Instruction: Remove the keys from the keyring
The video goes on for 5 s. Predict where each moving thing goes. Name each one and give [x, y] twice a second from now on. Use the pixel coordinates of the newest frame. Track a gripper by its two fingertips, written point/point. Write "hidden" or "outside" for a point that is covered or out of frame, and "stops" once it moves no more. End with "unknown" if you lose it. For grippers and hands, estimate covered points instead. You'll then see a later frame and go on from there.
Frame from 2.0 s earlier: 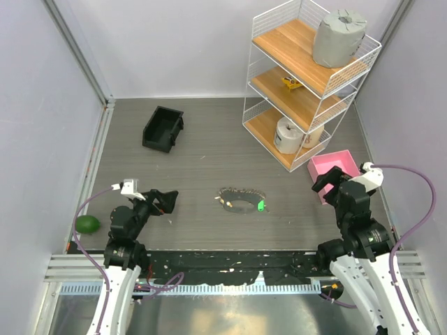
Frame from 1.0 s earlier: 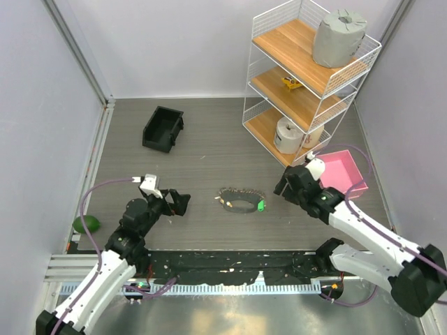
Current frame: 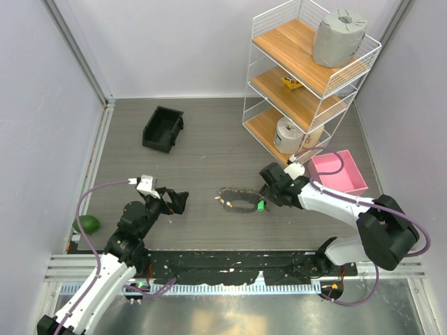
large metal keyring with tagged keys: [242, 200] [234, 201] [225, 202] [217, 205] [217, 207] stops
robot's left gripper: [166, 189]/[187, 192] [166, 188]/[187, 192] [175, 190]/[195, 196] [184, 194]/[203, 203] [207, 196]/[222, 208] [235, 203]/[248, 212] [229, 210]/[239, 216] [233, 211]/[242, 215] [237, 211]/[238, 211] [222, 215]/[222, 215] [205, 202]/[205, 202]
robot's right gripper: [264, 192]/[272, 198] [262, 195]/[265, 197] [249, 190]/[250, 190] [222, 194]/[239, 199] [254, 187]/[270, 191] [276, 181]/[292, 187] [280, 183]/[297, 189] [280, 183]/[297, 189] [281, 184]/[297, 190] [261, 194]/[275, 195] [239, 212]/[251, 205]

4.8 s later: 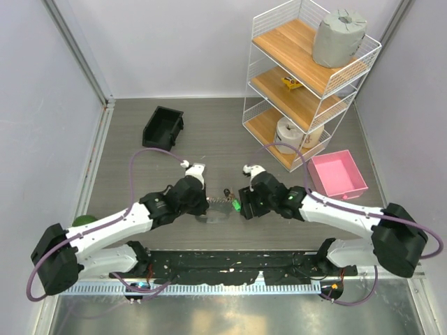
large metal keyring with tagged keys: [216, 209] [213, 209] [210, 208] [211, 210] [215, 206] [223, 202] [229, 190] [230, 184] stops
robot's left gripper: [207, 205]/[208, 205] [195, 200]/[196, 200] [192, 200]/[192, 200] [202, 206]/[204, 207] [203, 197]/[209, 202] [198, 187]/[209, 198] [212, 181]/[220, 192] [216, 174]/[221, 183] [218, 166]/[224, 172] [227, 166]/[229, 169] [220, 171]/[221, 173]
robot's right gripper: [243, 212]/[255, 206] [236, 211]/[247, 205] [234, 204]/[234, 203] [236, 208]/[237, 208] [228, 198]/[229, 198] [233, 194]/[233, 193] [234, 178]/[235, 177] [235, 171]/[236, 171] stops

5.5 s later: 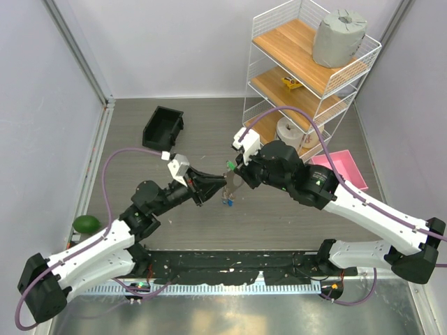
robot's left gripper: [224, 177]/[225, 179] [224, 174]/[228, 176] [226, 175]/[231, 180] [231, 171]/[238, 179] [224, 174]/[231, 182] [228, 175]/[233, 181] [227, 169]/[233, 175] [228, 165]/[232, 168] [227, 165]/[227, 165] [225, 168]/[225, 168] [222, 170]/[222, 170]

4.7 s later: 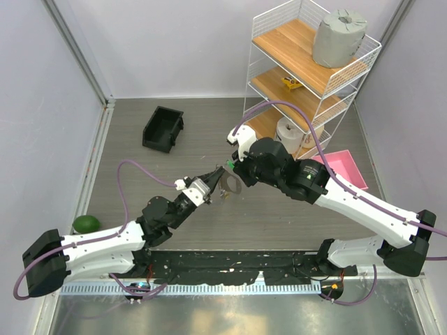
robot's left gripper: [224, 168]/[224, 168] [220, 172]/[221, 173] [217, 170]/[223, 176] [225, 167]/[229, 169] [220, 162]/[226, 162] [229, 169]/[233, 165] [232, 169]/[235, 166] [229, 165]/[231, 163] stops

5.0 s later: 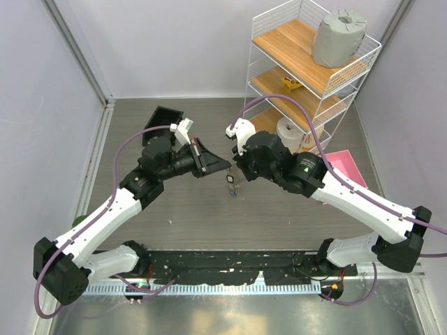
large metal keyring with tagged keys: [235, 177] [235, 178] [236, 172] [233, 167] [235, 169] [235, 168] [235, 167] [235, 166] [235, 167] [236, 166] [238, 167]
robot's left gripper: [230, 163]/[230, 163] [226, 164]/[229, 162] [229, 167]/[234, 169] [219, 166]/[228, 173] [228, 158]/[236, 164] [224, 153]/[230, 156] [227, 152]/[231, 154] [228, 152]/[228, 152] [220, 150]/[220, 150] [225, 156]/[233, 159] [233, 156]/[239, 159]
robot's right gripper: [239, 164]/[240, 163] [240, 163]/[241, 163] [239, 160]/[240, 160] [235, 156]/[236, 156] [236, 155]/[236, 155] [236, 155]/[237, 154] [236, 155]/[236, 155] [237, 154]/[237, 154] [240, 155]/[241, 155] stops

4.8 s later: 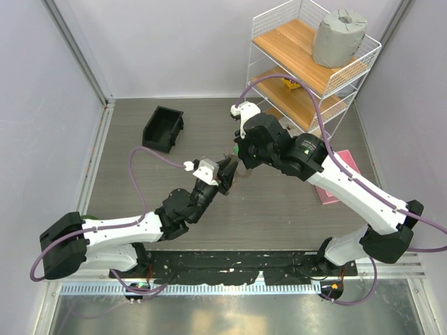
large metal keyring with tagged keys: [237, 167] [240, 166] [243, 167] [239, 170] [236, 178] [241, 182] [244, 176] [245, 173] [242, 177] [241, 173] [240, 171]
robot's left gripper: [232, 158]/[237, 161] [235, 153]/[239, 155] [237, 150]/[237, 150] [235, 152]/[235, 152] [231, 152]/[231, 152] [226, 154]/[229, 156] [229, 163]/[235, 169] [234, 164]/[240, 171] [233, 160]/[238, 168] [240, 163]/[244, 169] [240, 159]/[241, 160]
robot's right gripper: [241, 155]/[241, 155] [242, 154]/[242, 154] [244, 153]/[245, 153] [247, 155]/[248, 155] [246, 164]/[247, 164] [248, 166]/[248, 166] [248, 161]/[248, 161] stops

